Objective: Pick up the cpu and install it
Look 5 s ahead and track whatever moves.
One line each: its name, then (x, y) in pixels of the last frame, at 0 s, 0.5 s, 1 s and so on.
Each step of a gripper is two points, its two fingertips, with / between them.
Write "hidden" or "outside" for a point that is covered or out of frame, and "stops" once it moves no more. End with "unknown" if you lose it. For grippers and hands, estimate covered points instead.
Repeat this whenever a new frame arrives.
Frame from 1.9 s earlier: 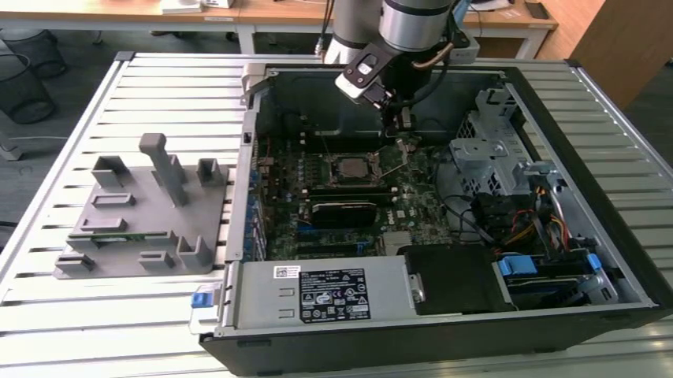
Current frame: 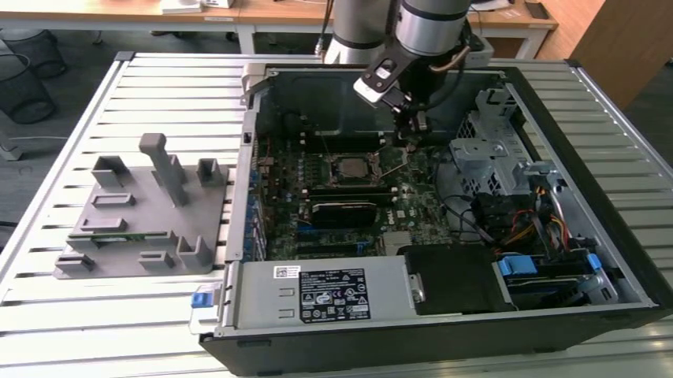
gripper: (398, 149)/(398, 149) (401, 150)/(401, 149) (404, 149)/(403, 149) (406, 149)/(406, 149) (409, 149)/(409, 149) (411, 149)/(411, 149) (413, 150)/(413, 150) stops

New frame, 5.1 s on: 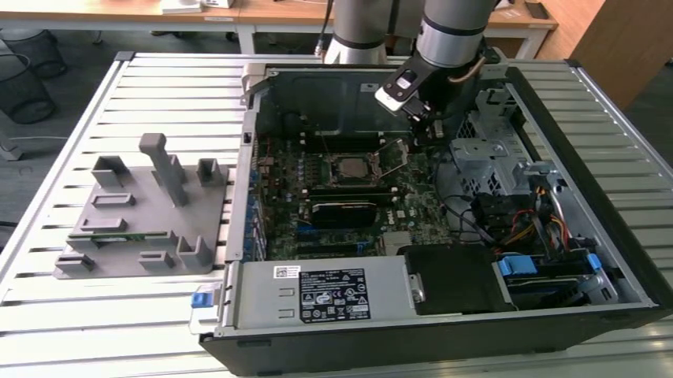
gripper: (413, 155)/(413, 155) (410, 155)/(410, 155) (409, 154)/(409, 154) (408, 154)/(408, 154) (408, 154)/(407, 154) (406, 154)/(406, 154) (404, 154)/(404, 154) (403, 154)/(403, 154) (402, 154)/(402, 154) (396, 155)/(396, 155) (396, 155)/(396, 155)

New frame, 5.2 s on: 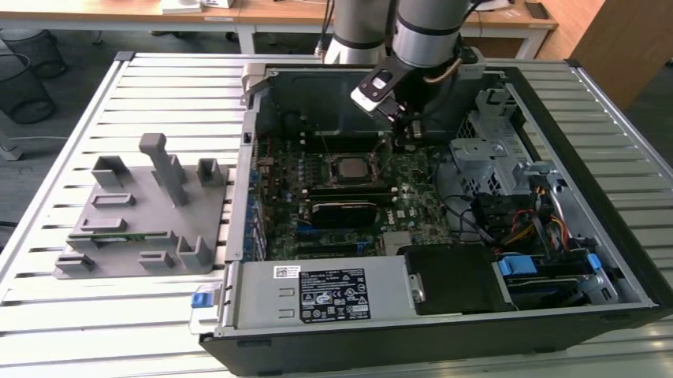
metal CPU socket cover: (382, 153) (380, 153) (378, 152) (377, 152) (376, 152) (375, 152) (374, 152) (374, 152) (373, 152) (370, 153) (358, 161)
gripper: (395, 155)/(395, 155) (394, 155)/(394, 155) (392, 155)/(392, 155) (390, 155)/(390, 155) (389, 156)/(389, 155) (388, 156)/(388, 156) (387, 156)/(387, 156) (386, 156)/(386, 156) stops

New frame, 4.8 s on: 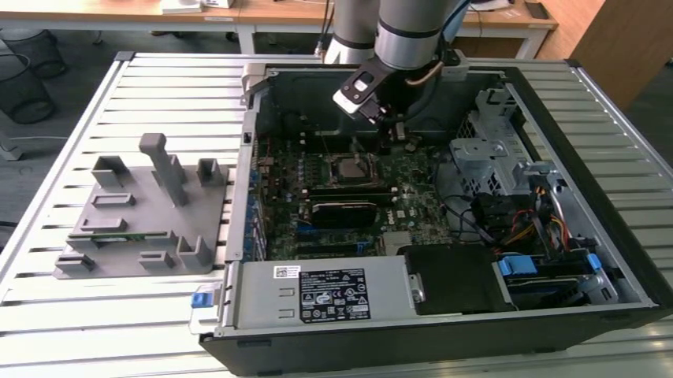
metal CPU socket cover: (363, 155) (352, 166) stops
gripper: (382, 157)/(382, 157) (380, 157)/(380, 157) (378, 157)/(378, 157) (375, 158)/(375, 157) (372, 158)/(372, 158) (367, 159)/(367, 159) (361, 161)/(361, 160) (360, 161)/(360, 161) (359, 162)/(359, 161) (358, 163)/(357, 163) (350, 164)/(350, 164)

